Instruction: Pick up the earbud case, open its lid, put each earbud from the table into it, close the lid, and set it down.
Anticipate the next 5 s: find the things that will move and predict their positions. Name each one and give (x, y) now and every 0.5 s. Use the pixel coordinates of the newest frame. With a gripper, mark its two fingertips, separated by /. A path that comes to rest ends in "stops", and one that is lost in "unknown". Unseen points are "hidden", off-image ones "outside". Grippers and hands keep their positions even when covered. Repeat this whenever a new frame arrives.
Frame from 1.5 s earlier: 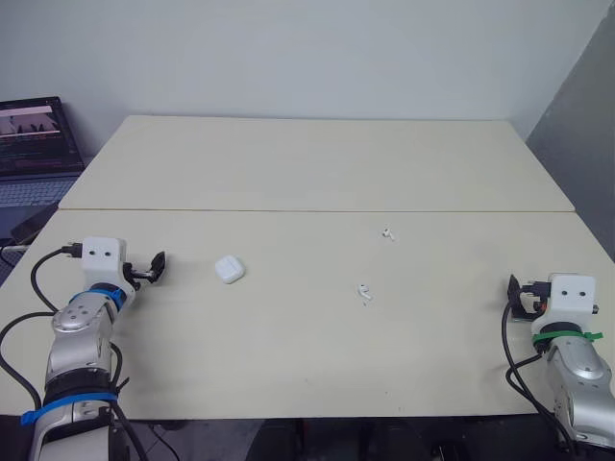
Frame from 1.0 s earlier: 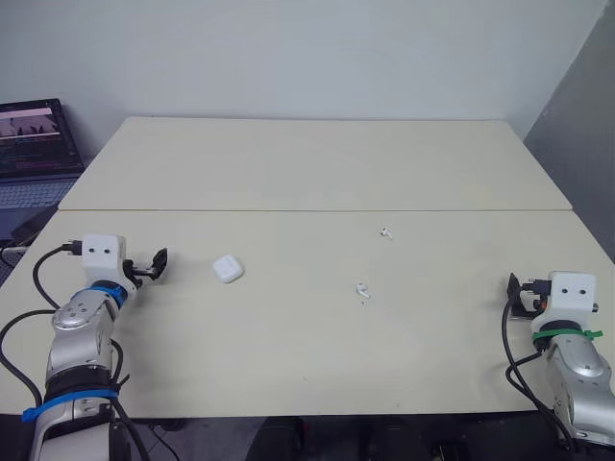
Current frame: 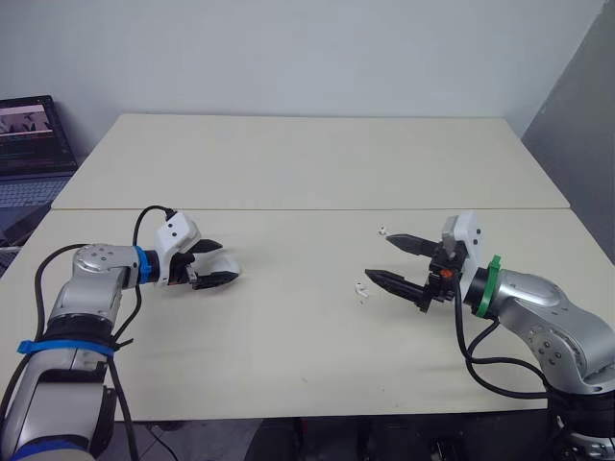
white earbud case: (228, 269) (257, 252) (286, 235) (307, 224) (316, 222) (323, 221) (325, 221) (330, 219) (334, 223) (336, 232) (337, 239)
left gripper: (239, 275)/(223, 246) (269, 262)/(255, 230) (298, 249)/(288, 214) (318, 241)/(312, 204) (323, 240)/(323, 202) (326, 238)/(330, 201) (329, 238)/(332, 201) (335, 245)/(335, 200) (338, 249)/(338, 205) (336, 249)/(341, 214) (335, 249)/(342, 223)
right gripper: (364, 271)/(385, 237) (362, 256)/(385, 229) (360, 241)/(384, 220) (348, 233)/(373, 217) (323, 236)/(347, 221) (310, 236)/(335, 220) (310, 234)/(331, 220) (316, 230)/(333, 218) (322, 233)/(338, 221) (328, 243)/(343, 227) (332, 250)/(347, 231)

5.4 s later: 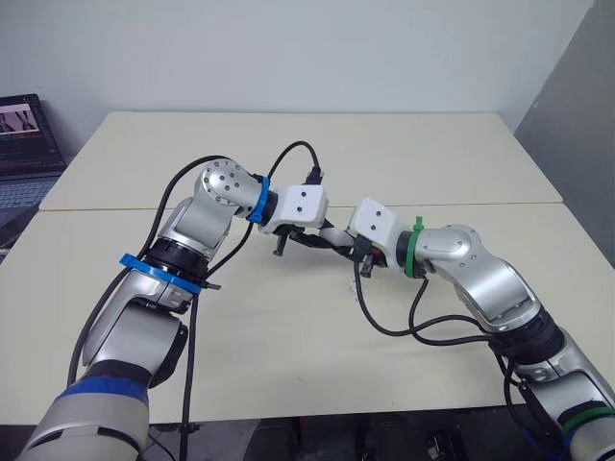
white earbud case: (336, 237) (336, 237) (331, 232) (343, 232) (338, 227) (309, 199) (298, 189) (301, 194) (310, 204) (307, 210) (308, 211)
white earbud: (357, 287) (357, 287) (357, 287) (357, 287) (357, 287) (357, 287) (358, 285) (420, 311) (515, 370) (556, 351) (543, 355)
left gripper: (335, 246)/(336, 230) (337, 247)/(335, 229) (337, 241)/(331, 228) (349, 244)/(340, 229) (345, 240)/(336, 227) (319, 211)/(308, 203) (310, 200)/(298, 194) (313, 205)/(300, 199) (322, 214)/(308, 208) (319, 219)/(305, 213) (321, 220)/(306, 214)
right gripper: (332, 249)/(347, 230) (327, 256)/(357, 216) (357, 242)/(382, 203) (351, 234)/(378, 194) (357, 221)/(387, 186) (348, 272)/(375, 244) (347, 288)/(362, 274) (412, 314)/(418, 304) (508, 377)/(511, 363) (549, 356)/(551, 343) (536, 363)/(535, 348)

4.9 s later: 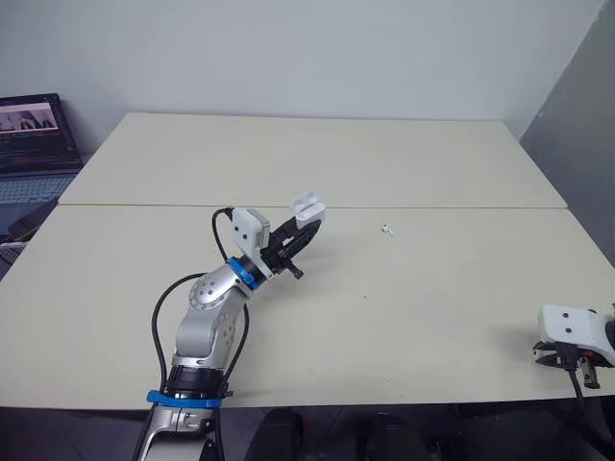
white earbud case: (308, 210) (308, 212) (308, 213) (308, 214) (316, 213) (335, 208) (346, 205) stops
white earbud: (542, 354) (546, 357) (538, 351) (513, 330) (470, 287) (397, 211) (354, 170) (354, 182) (351, 187) (346, 194) (341, 201)
left gripper: (321, 220)/(307, 214) (320, 221)/(306, 215) (320, 222)/(306, 217) (321, 224)/(306, 218) (328, 223)/(314, 217) (347, 219)/(332, 212) (358, 216)/(344, 209) stops
right gripper: (535, 361)/(534, 348) (539, 368)/(539, 348) (532, 363)/(533, 340) (508, 338)/(512, 322) (464, 293)/(471, 281) (388, 215)/(398, 204) (344, 173)/(355, 165) (344, 183)/(356, 178) (340, 188)/(353, 183) (334, 195)/(350, 188) (329, 202)/(348, 193)

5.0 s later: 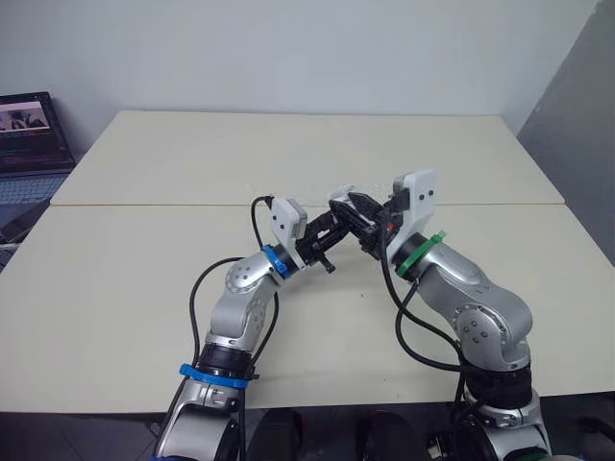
white earbud case: (344, 203) (331, 204) (317, 205) (304, 206) (304, 206) (303, 207) (305, 211) (308, 218) stops
white earbud: (341, 201) (327, 204) (314, 207) (300, 210) (300, 211) (299, 212) (301, 216) (303, 222) stops
white earbud: hidden hidden hidden (377, 226) (377, 226) (376, 226) (401, 254) (468, 311) (502, 324) (510, 325) (510, 328)
left gripper: (356, 215)/(342, 208) (342, 216)/(328, 209) (329, 216)/(315, 210) (315, 217)/(301, 210) (316, 217)/(301, 211) (314, 218)/(300, 212) (317, 222)/(302, 216) (320, 228)/(304, 222) stops
right gripper: (329, 202)/(348, 193) (347, 208)/(366, 196) (366, 215)/(385, 199) (384, 222)/(404, 202) (364, 222)/(383, 206) (368, 227)/(380, 218) (394, 256)/(401, 249) (462, 316)/(466, 305) (494, 332)/(495, 316) (502, 333)/(503, 314) (505, 335)/(507, 316)

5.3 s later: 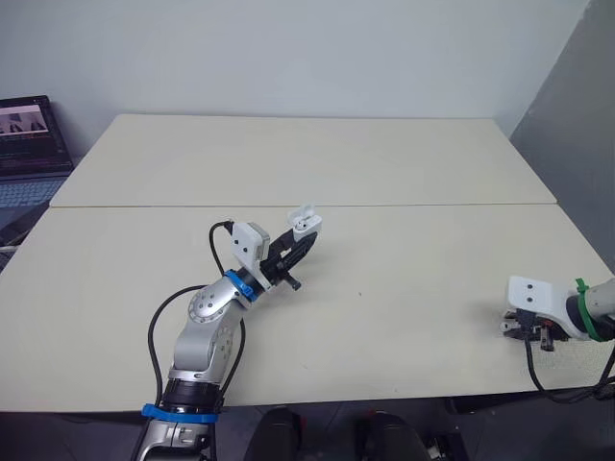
white earbud case: (306, 223) (306, 223) (317, 215) (327, 211) (328, 210) (327, 211) (327, 212) (327, 211) (327, 212) (337, 219) (347, 227)
white earbud: (301, 227) (302, 227) (313, 219) (323, 215) (324, 213) (324, 215) (324, 216) (324, 215) (323, 215) (332, 223) (342, 230)
white earbud: (506, 327) (453, 303) (371, 164) (339, 180) (345, 192) (343, 198) (340, 202) (336, 207) (335, 209) (345, 217) (356, 226)
left gripper: (317, 232)/(302, 227) (318, 232)/(303, 227) (329, 225)/(313, 219) (340, 222)/(324, 215) (341, 220)/(325, 213) (341, 222)/(325, 215) (341, 224)/(325, 217) (340, 224)/(324, 216) (339, 224)/(323, 216) (348, 232)/(332, 223) (357, 241)/(342, 231)
right gripper: (503, 334)/(504, 316) (448, 310)/(453, 297) (361, 170)/(373, 159) (329, 185)/(342, 177) (336, 196)/(348, 189) (335, 201)/(347, 194) (333, 206)/(346, 198) (337, 211)/(353, 199) (372, 216)/(386, 201) (362, 213)/(373, 203) (352, 210)/(360, 204)

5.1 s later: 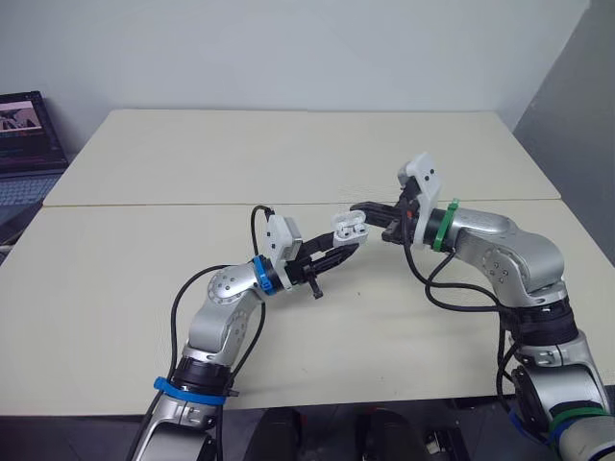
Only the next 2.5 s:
white earbud case: (350, 229) (349, 233) (348, 237) (346, 240) (341, 272) (329, 277)
left gripper: (359, 243)/(344, 232) (358, 244)/(343, 233) (356, 246)/(342, 234) (354, 249)/(340, 237) (349, 278)/(340, 270) (346, 284)/(339, 277)
right gripper: (350, 209)/(357, 205) (355, 203)/(361, 198) (360, 202)/(365, 196) (360, 223)/(365, 218) (384, 297)/(392, 257) (394, 309)/(404, 262)

